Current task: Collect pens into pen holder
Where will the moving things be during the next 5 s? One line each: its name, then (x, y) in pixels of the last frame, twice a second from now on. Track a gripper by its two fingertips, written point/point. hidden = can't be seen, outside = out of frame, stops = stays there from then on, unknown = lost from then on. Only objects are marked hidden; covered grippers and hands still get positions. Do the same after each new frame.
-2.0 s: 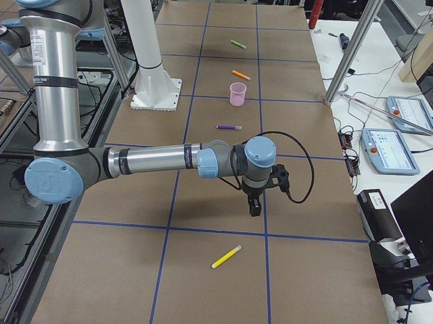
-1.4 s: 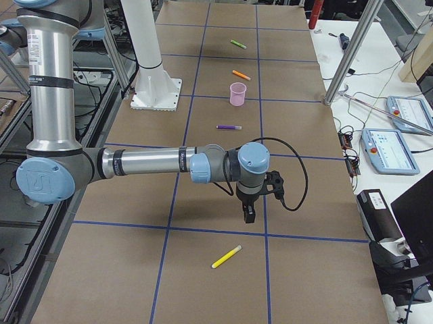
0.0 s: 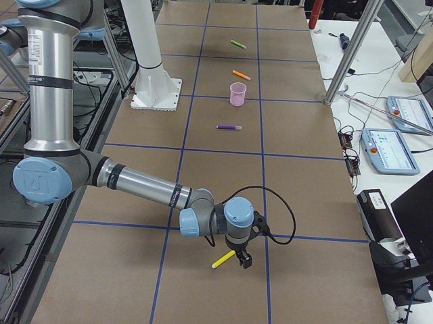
yellow pen: (227, 257) (227, 257) (227, 257) (227, 257) (227, 257) (227, 257) (227, 256) (228, 252) (239, 225) (249, 189) (251, 154)
robot's right gripper: (230, 242)/(242, 262) (235, 230)/(246, 248) (229, 239)/(240, 256) (227, 243)/(237, 259) (225, 243)/(235, 258) (225, 244)/(235, 257) (227, 247)/(233, 255) (231, 247)/(233, 251) (243, 227)/(244, 230) (257, 181)/(258, 184) (257, 139)/(257, 142)

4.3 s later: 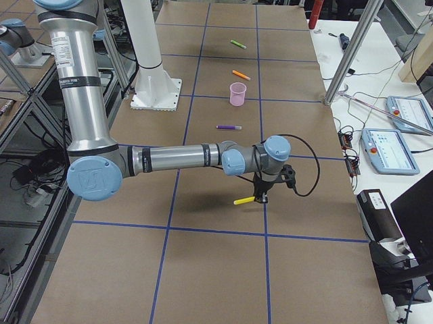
yellow pen: (249, 200) (251, 165) (252, 130) (254, 96) (249, 91) (245, 86) (242, 85) (240, 91) hidden (238, 92) (238, 92)
robot's left gripper: outside/(244, 2) outside/(244, 2) outside/(245, 2) outside/(245, 2) outside/(244, 3) outside/(245, 3) (247, 0)/(244, 5) (250, 9)/(246, 13) (251, 19)/(246, 23) (243, 36)/(236, 40) (241, 41)/(233, 45)
robot's right gripper: (255, 197)/(256, 200) (257, 150)/(257, 153) (258, 117)/(257, 119) (258, 94)/(257, 97) (254, 84)/(254, 87) (249, 80)/(248, 83) (246, 78)/(246, 83) (249, 71)/(246, 86) (259, 89)/(256, 104) (258, 120)/(255, 138) (253, 138)/(250, 156)

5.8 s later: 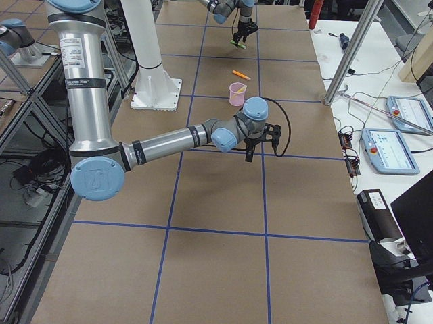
green pen: (238, 45) (238, 45) (240, 43) (244, 41) (248, 44) (252, 53) (252, 63) (246, 75) (242, 84) (240, 89) (239, 92)
robot's left gripper: (244, 43)/(237, 47) (243, 44)/(237, 48) (242, 45)/(238, 47) (243, 43)/(242, 44) (253, 40)/(251, 41) (257, 51)/(255, 52) (254, 66)/(252, 67) (248, 78)/(246, 80) (244, 82)/(242, 83) (244, 81)/(241, 83) (248, 75)/(239, 81)

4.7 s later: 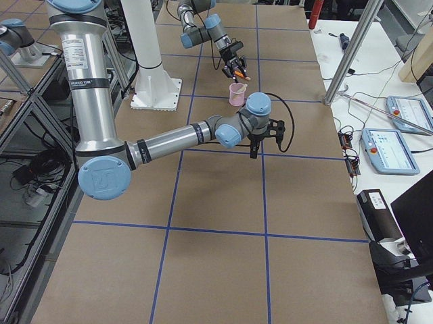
robot's left gripper: (246, 79)/(239, 83) (253, 65)/(241, 73) (252, 46)/(244, 55) (251, 34)/(246, 43) (248, 30)/(244, 38) stops
robot's right gripper: (256, 138)/(254, 156) (256, 127)/(254, 144) (241, 114)/(239, 130) (229, 114)/(227, 127) (229, 119)/(228, 129) (231, 122)/(231, 131) (231, 125)/(231, 130) stops

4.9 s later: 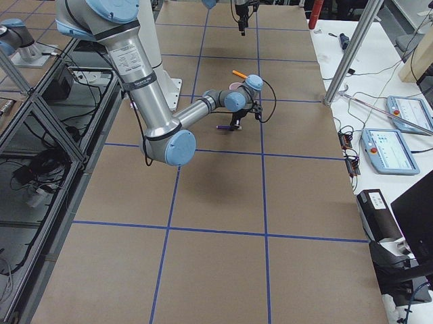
purple pen: (229, 127) (230, 123) (238, 106) (246, 88) (244, 85) (242, 87) (239, 91) stops
robot's left gripper: (247, 29)/(244, 37) (247, 28)/(244, 36) (248, 28)/(245, 35) (248, 28)/(245, 36) (248, 28)/(245, 36) (248, 29)/(245, 36) (248, 29)/(245, 37) (250, 32)/(247, 40) (251, 46)/(248, 53) (247, 60)/(242, 67) (247, 70)/(241, 75)
robot's right gripper: (231, 126)/(231, 131) (232, 124)/(232, 127) (239, 103)/(239, 105) (248, 88)/(247, 90) (247, 84)/(246, 87) (245, 82)/(244, 84) (243, 82)/(242, 85) (245, 75)/(240, 87) (252, 89)/(250, 103) (253, 116)/(253, 131) (253, 131)/(254, 147)

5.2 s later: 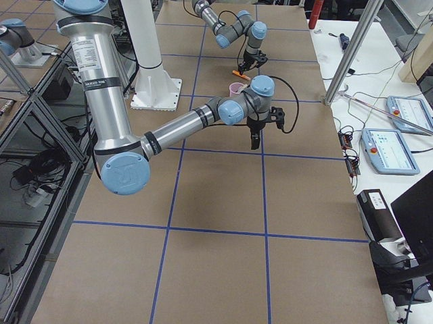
orange pen: (242, 75) (242, 75) (242, 75) (242, 75) (242, 74) (246, 71) (247, 70) (247, 73) (246, 78) (243, 83) (240, 89)
robot's left gripper: (247, 71)/(241, 76) (247, 73)/(241, 77) (245, 74)/(240, 78) (245, 75)/(240, 78) (243, 76)/(242, 77) (248, 72)/(246, 73) (252, 65)/(251, 66) (255, 70)/(253, 71) (244, 79)/(243, 80) (241, 82)/(239, 84) (242, 80)/(239, 83)

